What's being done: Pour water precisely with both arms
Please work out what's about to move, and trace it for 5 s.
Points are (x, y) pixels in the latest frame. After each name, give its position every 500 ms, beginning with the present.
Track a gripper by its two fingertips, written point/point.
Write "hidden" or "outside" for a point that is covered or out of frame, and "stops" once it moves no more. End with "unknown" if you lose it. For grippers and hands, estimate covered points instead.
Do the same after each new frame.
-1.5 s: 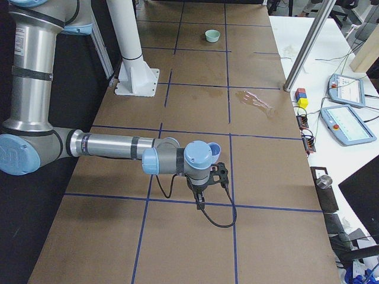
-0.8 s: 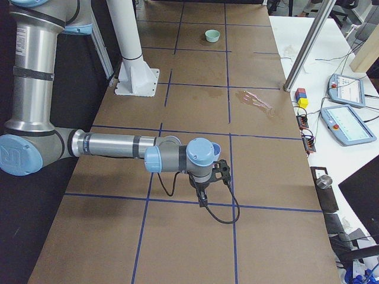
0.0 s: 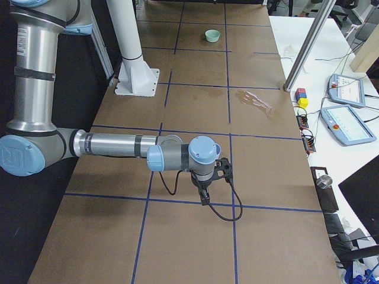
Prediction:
pale green bowl: (213, 35) (213, 35) (213, 35) (212, 36) (212, 37) (213, 48) (214, 60) (215, 72) (212, 78) (210, 81) (210, 81)
robot's left gripper: (217, 1)/(215, 6) (214, 19)/(214, 23) (211, 31)/(211, 35) (210, 36)/(210, 38) (211, 37)/(211, 37) (221, 39)/(221, 39) (219, 56)/(219, 56) (213, 71)/(213, 72) (210, 78)/(210, 78) (209, 78)/(209, 80) (211, 62)/(211, 68)

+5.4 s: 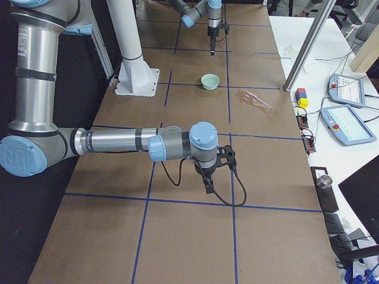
robot's right gripper: (205, 169)/(209, 188) (207, 143)/(210, 161) (205, 129)/(207, 146) (199, 136)/(201, 152) (201, 140)/(202, 156) (201, 146)/(201, 160) (204, 149)/(204, 163) (207, 150)/(208, 163) (211, 150)/(212, 163) (214, 150)/(214, 163) (217, 148)/(218, 161)

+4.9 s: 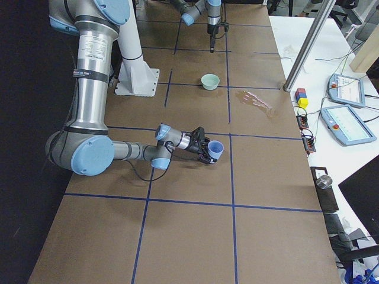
blue cup: (215, 151) (217, 148) (219, 139) (223, 118) (222, 104) (221, 89) (220, 79) (218, 79) (216, 78) stops
robot's right gripper: (216, 148)/(217, 161) (218, 148)/(219, 159) (221, 139)/(222, 151) (225, 117)/(229, 126) (230, 104)/(234, 111) (227, 90)/(231, 95) (222, 80)/(225, 81) (220, 81)/(223, 80) (217, 83)/(220, 80) stops

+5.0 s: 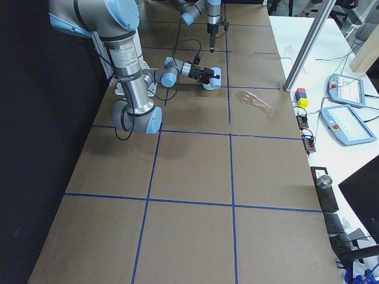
blue cup: (215, 78) (215, 78) (215, 78) (215, 78) (215, 77) (216, 74) (216, 73) (215, 75) (215, 77) (216, 101) (217, 127)
robot's right gripper: (217, 83)/(220, 78) (217, 83)/(220, 78) (217, 83)/(220, 78) (217, 83)/(220, 78) (217, 83)/(221, 78) (218, 79)/(221, 75) (218, 75)/(220, 74) (217, 68)/(218, 74) (218, 77)/(218, 85) (217, 100)/(218, 109) (219, 127)/(221, 138)

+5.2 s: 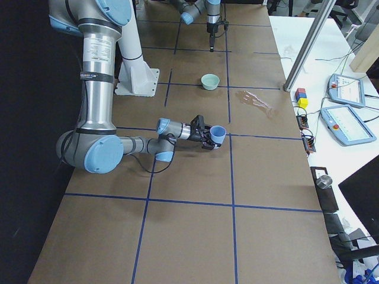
blue cup: (217, 136) (217, 141) (217, 143) (217, 144) (217, 146) (216, 147) (216, 148) (216, 150) (215, 152) (214, 154) (213, 154)
robot's right gripper: (219, 134)/(221, 145) (219, 141)/(221, 152) (219, 141)/(221, 152) (219, 142)/(221, 154) (219, 145)/(220, 157) (219, 147)/(220, 159) (218, 147)/(219, 159) (218, 149)/(219, 161) (217, 148)/(218, 163) (217, 150)/(218, 165) (214, 150)/(215, 165)

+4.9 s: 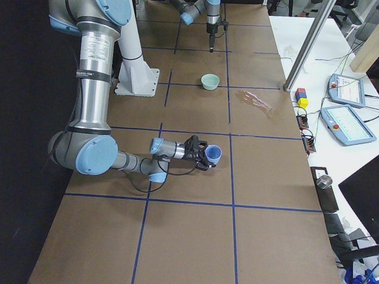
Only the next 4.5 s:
robot's left gripper: (212, 49)/(211, 54) (212, 49)/(211, 54) (212, 49)/(211, 54) (212, 49)/(211, 54) (212, 49)/(211, 53) (212, 49)/(212, 53) (212, 49)/(212, 54) (211, 53)/(212, 58) (210, 59)/(211, 64) (209, 63)/(211, 69)
robot's right gripper: (215, 150)/(216, 166) (211, 149)/(212, 164) (204, 153)/(205, 169) (199, 157)/(200, 173) (192, 163)/(195, 179) (196, 172)/(200, 189) (206, 180)/(209, 199) (209, 186)/(212, 206) (210, 181)/(212, 202) (205, 175)/(207, 196)

